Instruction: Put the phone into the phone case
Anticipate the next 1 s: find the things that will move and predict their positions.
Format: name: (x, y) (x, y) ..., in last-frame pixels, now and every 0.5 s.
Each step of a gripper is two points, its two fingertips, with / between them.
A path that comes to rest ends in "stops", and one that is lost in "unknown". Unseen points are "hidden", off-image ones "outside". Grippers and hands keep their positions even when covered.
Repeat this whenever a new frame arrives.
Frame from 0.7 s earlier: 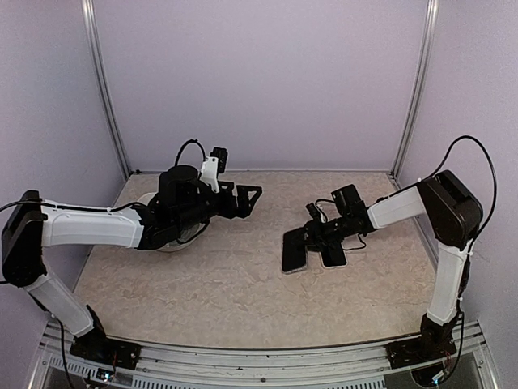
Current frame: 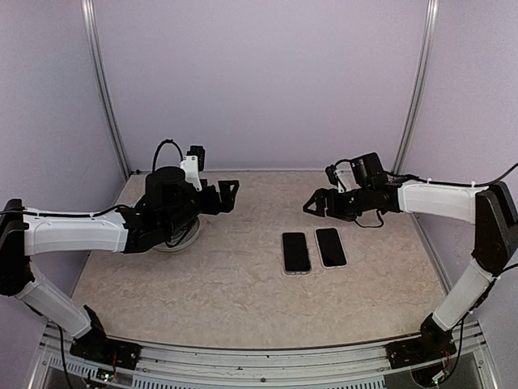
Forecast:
robot's left gripper: (206, 182)/(237, 183) (155, 194)/(188, 188) (104, 216)/(133, 200)
robot's right gripper: (305, 209)/(327, 213) (351, 208)/(378, 213) (381, 219)/(408, 227)

